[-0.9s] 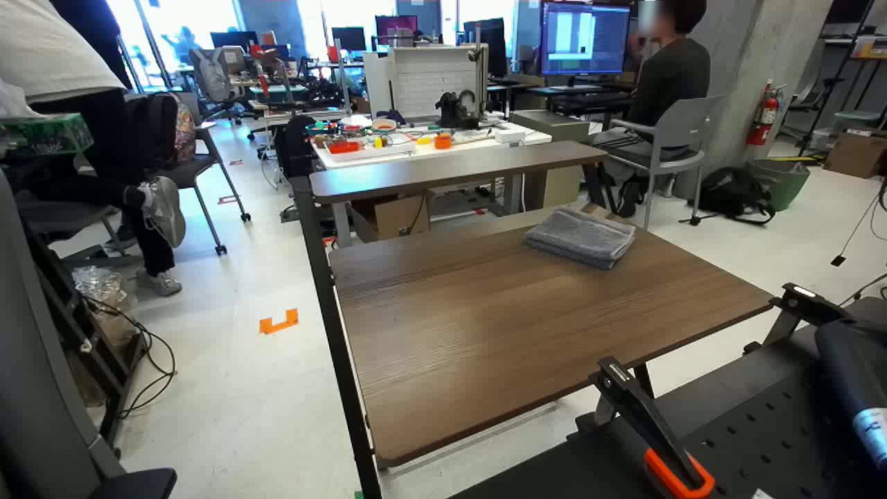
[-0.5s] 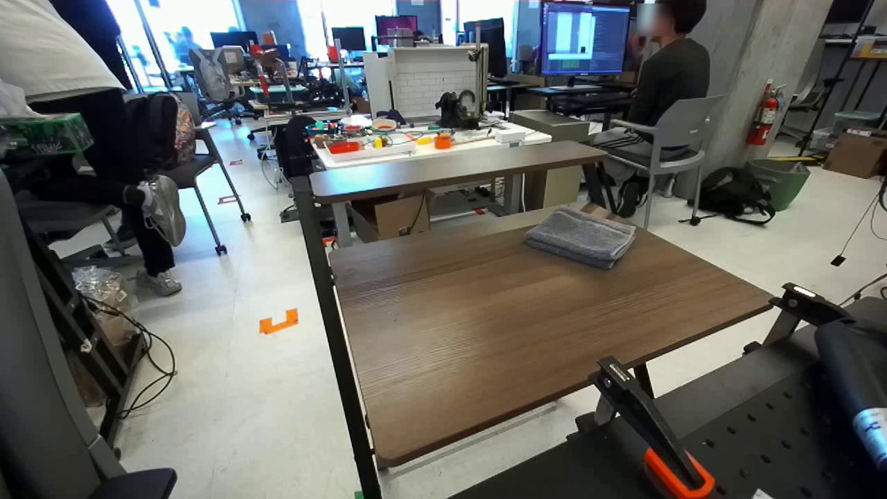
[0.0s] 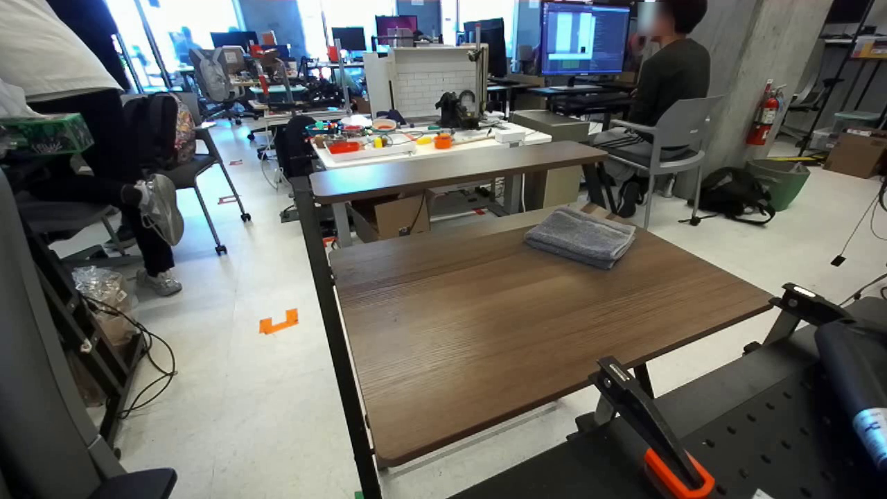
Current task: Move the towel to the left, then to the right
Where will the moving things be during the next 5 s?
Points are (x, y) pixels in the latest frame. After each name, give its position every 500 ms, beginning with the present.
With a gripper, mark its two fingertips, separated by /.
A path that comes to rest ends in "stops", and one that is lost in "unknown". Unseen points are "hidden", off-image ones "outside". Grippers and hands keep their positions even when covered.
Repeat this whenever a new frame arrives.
folded gray towel: (581, 237) (581, 237) (581, 237) (581, 237) (581, 237) (581, 237) (581, 237) (581, 237) (571, 241) (542, 253) (510, 266)
gripper: outside outside (674, 71)/(600, 68) (656, 106)/(590, 108) (625, 120)/(565, 115) (627, 176)/(573, 173) (621, 195)/(573, 191) (616, 228)/(570, 224) (601, 246)/(556, 244) (575, 266)/(529, 268) (541, 280)/(494, 287)

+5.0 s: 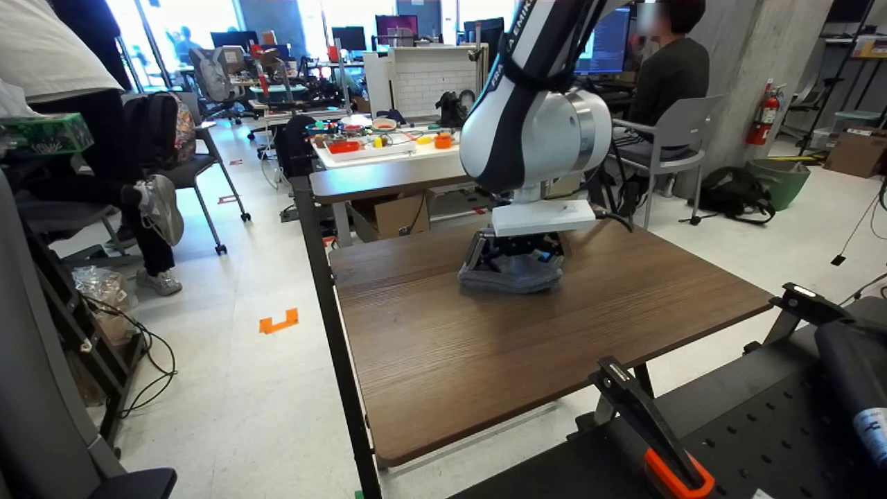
folded gray towel: (510, 266) (478, 282) (464, 299) (463, 301) (463, 301) (463, 299) (462, 292) (479, 278) (503, 266) (521, 262) (538, 257)
gripper: (541, 280)/(494, 287) (510, 296)/(461, 308) (503, 295)/(451, 310) (503, 255)/(444, 266) (507, 250)/(449, 258) (512, 289)/(457, 299) (503, 298)/(450, 308) (518, 281)/(468, 289) (550, 262)/(503, 269) (577, 251)/(532, 257) (579, 257)/(533, 265)

